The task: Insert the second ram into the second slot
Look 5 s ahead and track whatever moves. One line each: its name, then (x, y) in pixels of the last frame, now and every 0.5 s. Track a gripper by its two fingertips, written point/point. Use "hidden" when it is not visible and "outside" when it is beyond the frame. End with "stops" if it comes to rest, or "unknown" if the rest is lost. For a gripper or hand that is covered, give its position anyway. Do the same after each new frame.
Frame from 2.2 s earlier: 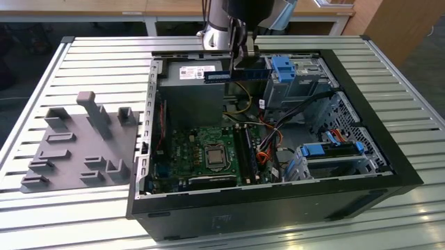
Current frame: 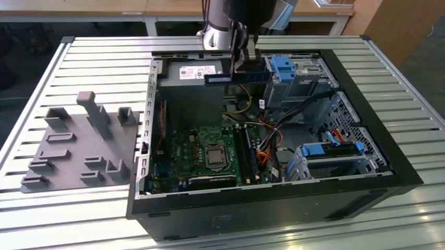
blue RAM stick: (238, 78) (239, 79) (239, 80) (239, 81) (239, 82) (239, 83) (240, 85) (240, 86) (240, 87) stops
gripper: (237, 78)/(237, 80) (237, 79)/(237, 80) (237, 80)/(237, 81) (237, 81)/(238, 82) (237, 82)/(238, 83) (238, 83)/(238, 84) (238, 84)/(238, 85) (238, 85)/(239, 87) (239, 87)/(239, 88) stops

